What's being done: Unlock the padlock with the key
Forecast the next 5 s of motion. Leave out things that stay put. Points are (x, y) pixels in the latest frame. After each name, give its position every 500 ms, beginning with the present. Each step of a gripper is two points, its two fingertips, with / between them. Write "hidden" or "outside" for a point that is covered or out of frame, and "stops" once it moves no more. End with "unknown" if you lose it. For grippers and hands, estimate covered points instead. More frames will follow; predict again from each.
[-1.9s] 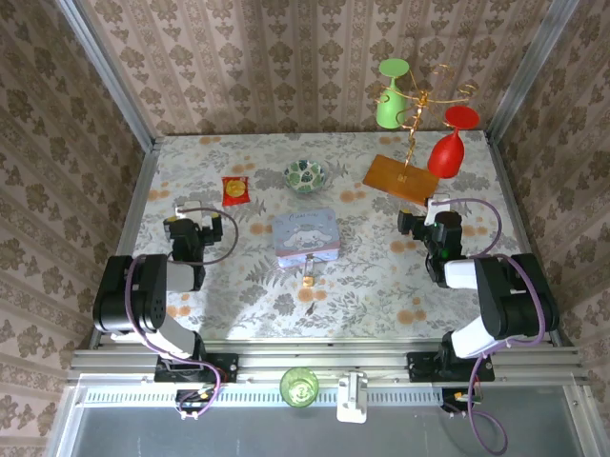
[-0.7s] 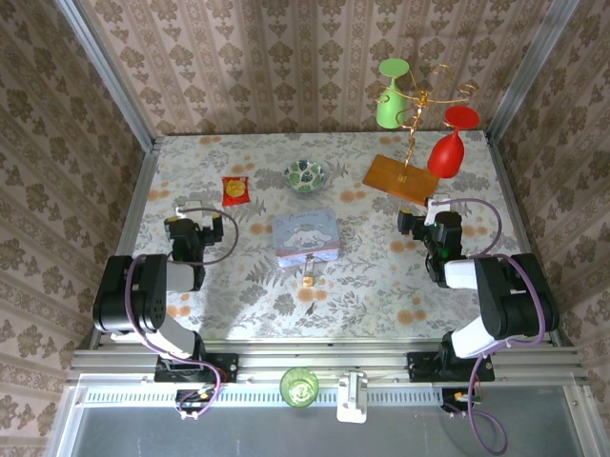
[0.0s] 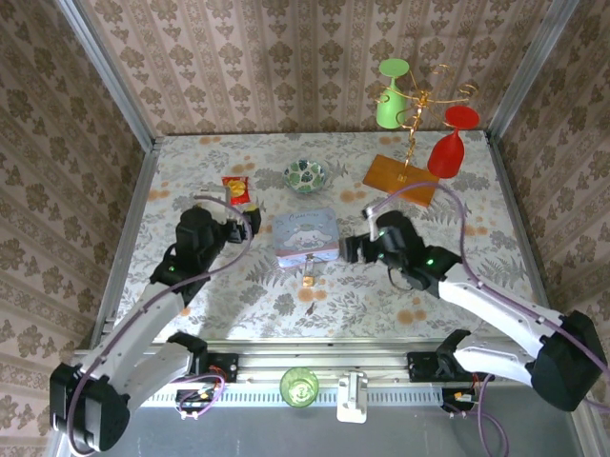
robot's left gripper: (217, 203)/(253, 207) (246, 262)/(276, 265) (247, 262)/(276, 264) (252, 263)/(280, 265) (259, 263)/(287, 265) (264, 263)/(292, 266) (276, 267)/(302, 267) (284, 277)/(303, 268) (301, 279)/(306, 258) (323, 267)/(319, 246) (322, 260)/(318, 246)
robot's right gripper: (344, 239)/(373, 231) (303, 300)/(326, 287) (301, 307)/(314, 300) (307, 309)/(318, 303) (327, 311)/(335, 306) (330, 309)/(335, 307) (331, 306)/(332, 305) (331, 294)/(331, 294) (328, 273)/(328, 273) (316, 265)/(316, 265) (316, 268)/(317, 268)

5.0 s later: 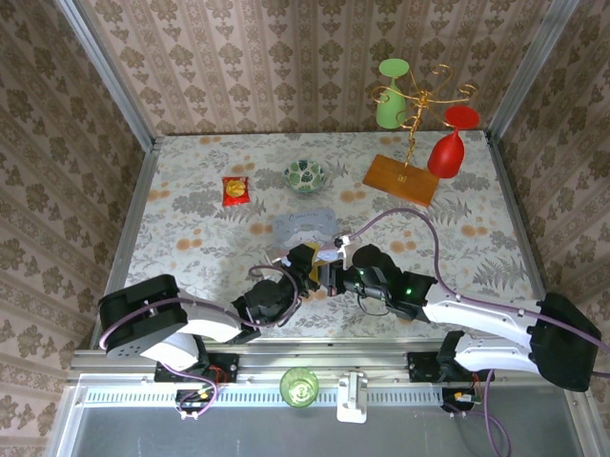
robot's left gripper: (322, 260)/(318, 245) (321, 257)/(319, 249) (321, 255)/(321, 253) (322, 247)/(322, 247) (341, 237)/(341, 237) (336, 237)/(336, 237) (335, 236)/(335, 237) (334, 234)/(334, 234) (307, 229)/(317, 228) (331, 245)/(336, 247) (327, 247)/(330, 248)
robot's right gripper: (316, 268)/(317, 268) (322, 269)/(322, 269) (324, 269)/(325, 269) (327, 269)/(339, 265) (336, 264)/(341, 255) (332, 259)/(335, 254) (330, 255)/(331, 252) (329, 251)/(329, 251) (335, 261)/(335, 261) (332, 266)/(332, 265) (329, 263)/(329, 263)

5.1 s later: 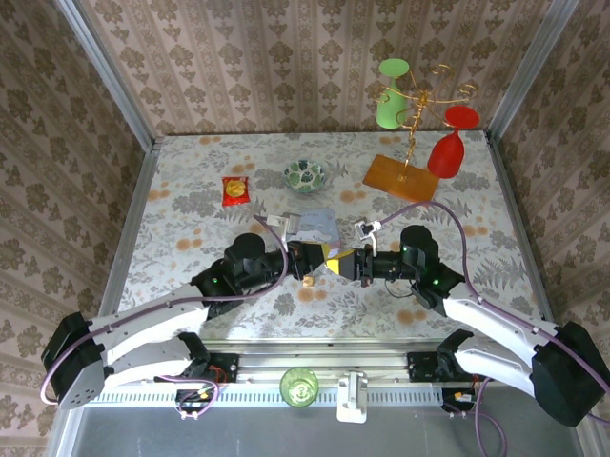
small metal key: (324, 261) (322, 257) (321, 254) (320, 252) (320, 251) (320, 251) (321, 256) (332, 271) (340, 277) (340, 276) (352, 275)
robot's left gripper: (327, 247)/(329, 248) (327, 248)/(327, 248) (321, 243)/(322, 243) (320, 237)/(320, 237) (321, 237)/(321, 237) (322, 236)/(322, 236) (308, 237)/(320, 239) (289, 255)/(311, 255) (294, 267)/(317, 266) (300, 272)/(321, 271) (312, 271)/(326, 268)
robot's right gripper: (328, 263)/(329, 263) (327, 263)/(327, 263) (323, 256)/(324, 253) (323, 255)/(324, 253) (324, 255)/(324, 254) (323, 254)/(323, 254) (325, 260)/(326, 260) (338, 276)/(338, 276) (345, 280)/(345, 280) (348, 281)/(349, 281) (358, 281)/(359, 280)

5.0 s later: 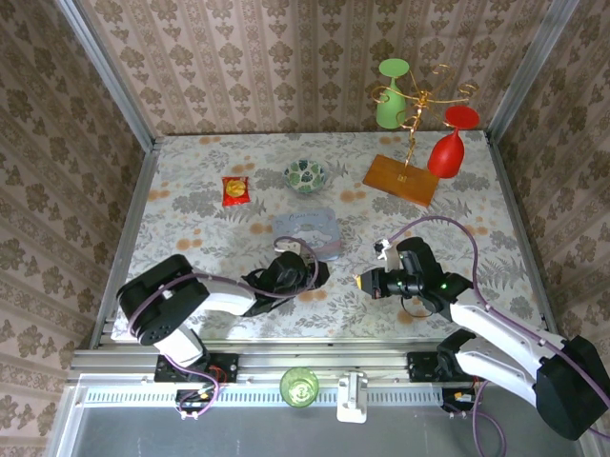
small metal key: (352, 275) (357, 278) (360, 281) (350, 285) (339, 289) (335, 288) (332, 287) (330, 285) stops
robot's left gripper: (312, 271)/(326, 268) (320, 265)/(329, 261) (326, 263)/(328, 262) (315, 270)/(316, 270) (315, 267)/(316, 267) (315, 266)/(316, 265) stops
robot's right gripper: (358, 281)/(359, 280) (363, 282)/(363, 282) (365, 283)/(366, 283) (355, 288)/(355, 288) (344, 295)/(345, 295) (334, 294)/(334, 294) (333, 291)/(333, 291) stops

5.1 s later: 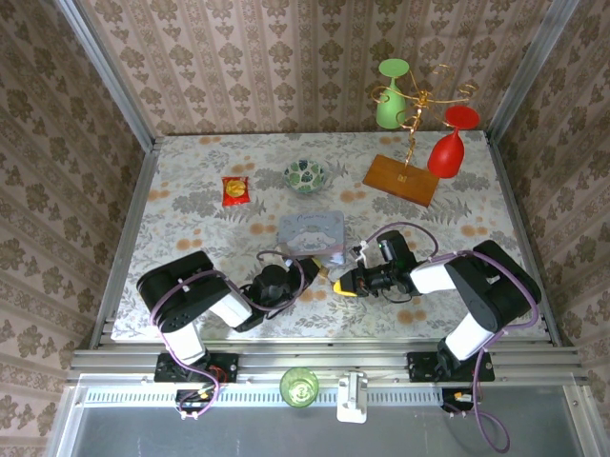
brass padlock: (321, 271) (323, 271) (325, 271) (327, 272) (330, 272) (333, 272) (336, 272) (338, 275) (338, 280) (337, 282) hidden
light blue cartoon tin box: (312, 240) (313, 240) (314, 240) (318, 241) (321, 241) (323, 241) (326, 241) (329, 243) stops
robot's left gripper: (319, 263)/(319, 262) (319, 264)/(320, 263) (321, 263)/(322, 262) (324, 263)/(325, 262) (326, 266)/(327, 266) (329, 266)/(330, 265) (332, 265)/(333, 264) (333, 268)/(337, 265) (337, 276)/(341, 273) (336, 277)/(338, 275) (335, 278)/(337, 276)
robot's right gripper: (335, 288)/(335, 289) (337, 287)/(337, 288) (337, 284)/(338, 284) (341, 282)/(341, 282) (343, 282)/(343, 282) (342, 282)/(343, 282) (342, 282)/(343, 282) (343, 287)/(343, 287) (339, 292)/(340, 292) (339, 289)/(348, 289) (344, 297)/(355, 290)

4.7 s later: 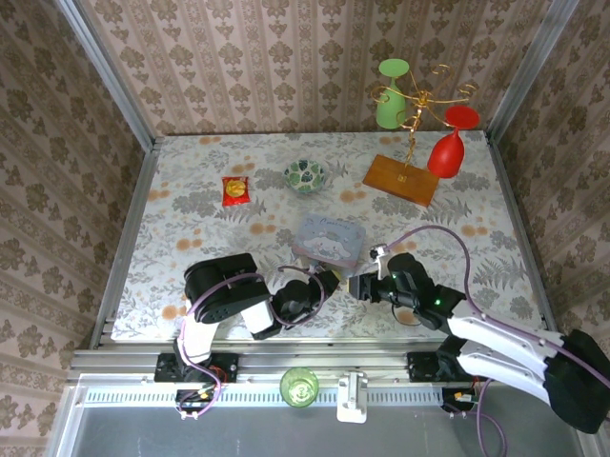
brass padlock: (337, 281) hidden hidden hidden hidden hidden (326, 276) (326, 275) hidden hidden hidden
robot's left gripper: (336, 276)/(338, 275) (335, 278)/(337, 276) (335, 278)/(337, 276) (335, 278)/(337, 276) (337, 280)/(339, 278) (331, 282)/(333, 279) (318, 282)/(322, 278) (299, 280)/(303, 279) (314, 263)/(327, 264) (311, 269)/(319, 270) (324, 270)/(328, 271)
robot's right gripper: (348, 281)/(358, 278) (344, 301)/(355, 292) (336, 301)/(347, 289) (333, 292)/(337, 287) (336, 293)/(337, 292) (330, 295)/(331, 295) (330, 291)/(330, 291) (330, 287)/(331, 287) (324, 285)/(332, 283) (346, 274)/(357, 274) (352, 272)/(363, 273)

